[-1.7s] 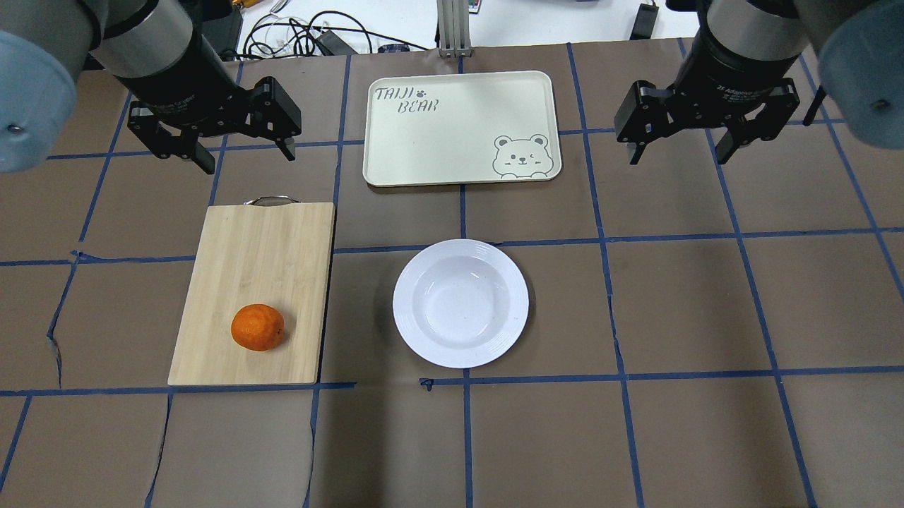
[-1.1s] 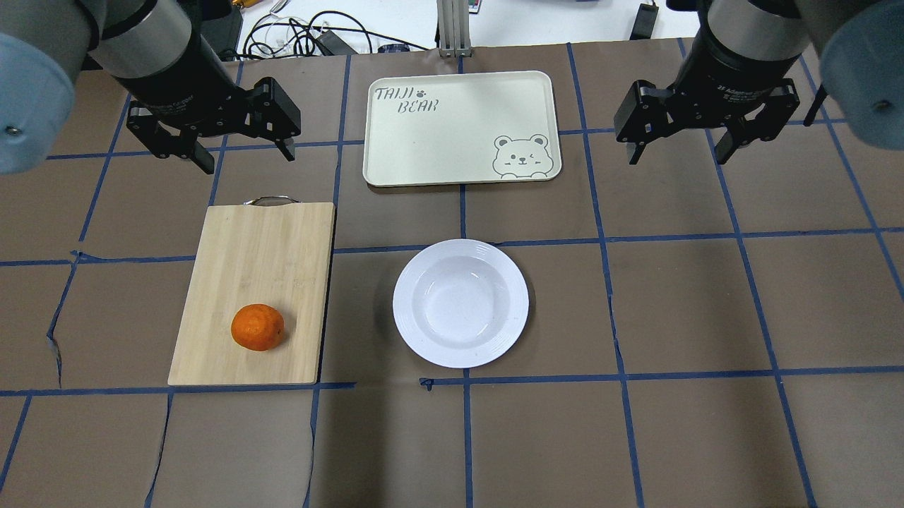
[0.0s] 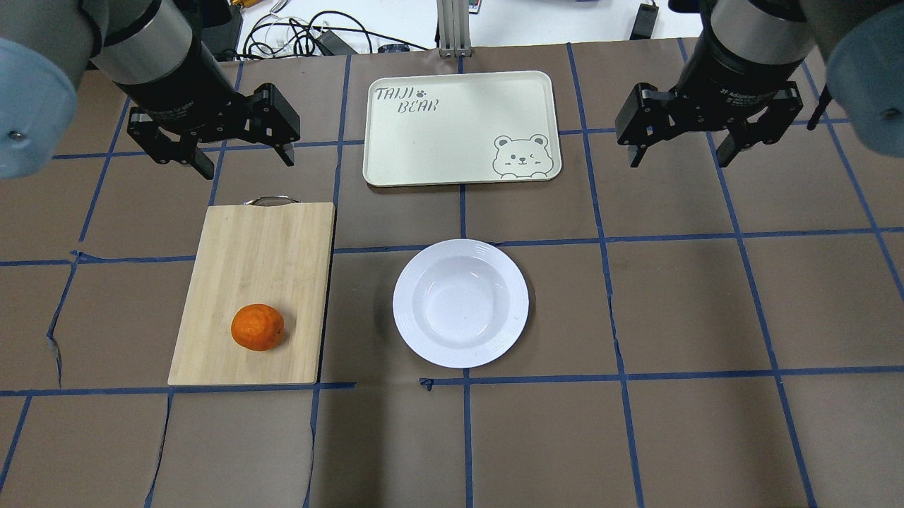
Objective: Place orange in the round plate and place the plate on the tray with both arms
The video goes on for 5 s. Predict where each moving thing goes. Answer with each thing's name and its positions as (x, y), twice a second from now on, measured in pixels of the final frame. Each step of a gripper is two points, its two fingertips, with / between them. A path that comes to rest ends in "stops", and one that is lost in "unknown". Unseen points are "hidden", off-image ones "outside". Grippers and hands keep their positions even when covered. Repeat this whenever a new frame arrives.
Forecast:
orange: (257, 327) (257, 327) (257, 327) (257, 327) (257, 327) (256, 328) (257, 322) (314, 283) (364, 283) (414, 290) (463, 296)
robot's left gripper: (214, 173)/(288, 160) (213, 174)/(286, 161) (219, 199)/(288, 189) (228, 256)/(290, 253) (224, 296)/(280, 298) (230, 318)/(282, 322) (241, 318)/(282, 321) (286, 281)/(328, 273) (397, 290)/(438, 276) (435, 303)/(473, 289) (428, 291)/(479, 274)
robot's right gripper: (636, 160)/(716, 161) (636, 160)/(717, 161) (638, 160)/(718, 161) (639, 161)/(719, 161) (639, 161)/(719, 161) (639, 161)/(719, 161) (639, 161)/(719, 161) (638, 161)/(719, 161) (639, 161)/(719, 161) (640, 161)/(721, 161) (659, 162)/(740, 154)

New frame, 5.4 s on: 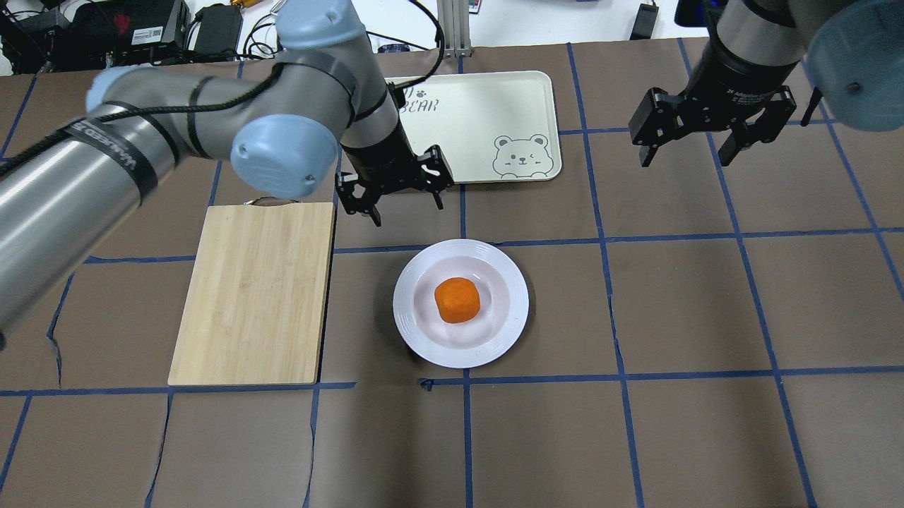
orange: (456, 299) (458, 298) (458, 298) (458, 298) (458, 298) (458, 298) (458, 298) (458, 296) (459, 281) (461, 267) (462, 242)
white round plate: (460, 303) (460, 303) (460, 303) (460, 303) (460, 303) (460, 303) (460, 303) (460, 302) (459, 295) (457, 288) (456, 266)
robot's left gripper: (380, 221)/(436, 204) (293, 148)/(361, 133) (234, 157)/(305, 144) (201, 190)/(274, 180) (195, 187)/(269, 177) (196, 186)/(269, 176) (196, 186)/(269, 175) (197, 186)/(270, 175) (197, 186)/(270, 175) (199, 183)/(272, 172) (203, 181)/(275, 170)
robot's right gripper: (646, 161)/(718, 161) (606, 183)/(662, 197) (559, 210)/(603, 227) (527, 232)/(566, 241) (502, 257)/(538, 263) (491, 266)/(523, 273) (492, 270)/(513, 275) (491, 273)/(511, 277) (487, 278)/(505, 282) (493, 280)/(497, 280) (494, 251)/(497, 251)

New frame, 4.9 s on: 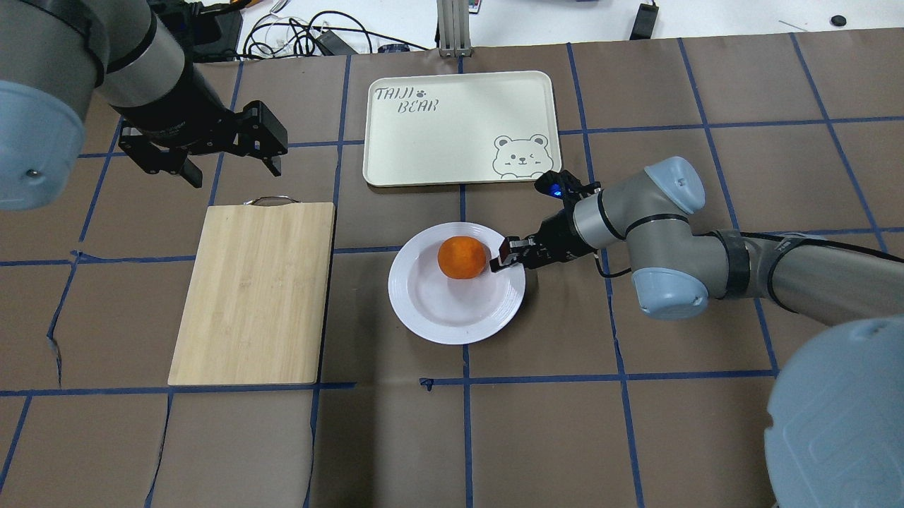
orange: (462, 257) (463, 206) (465, 155) (467, 110) (470, 102) (456, 107) (467, 124) stops
white round plate: (456, 282) (455, 224) (453, 167) (452, 117) (455, 113) (454, 122) stops
robot's right gripper: (494, 265)/(497, 266) (494, 211)/(497, 211) (492, 157)/(495, 158) (491, 112)/(494, 114) (492, 110)/(494, 112) (491, 110)/(500, 116) (503, 84)/(538, 101) (548, 71)/(595, 86) (607, 102)/(669, 116) (624, 139)/(692, 152) (628, 149)/(702, 160)

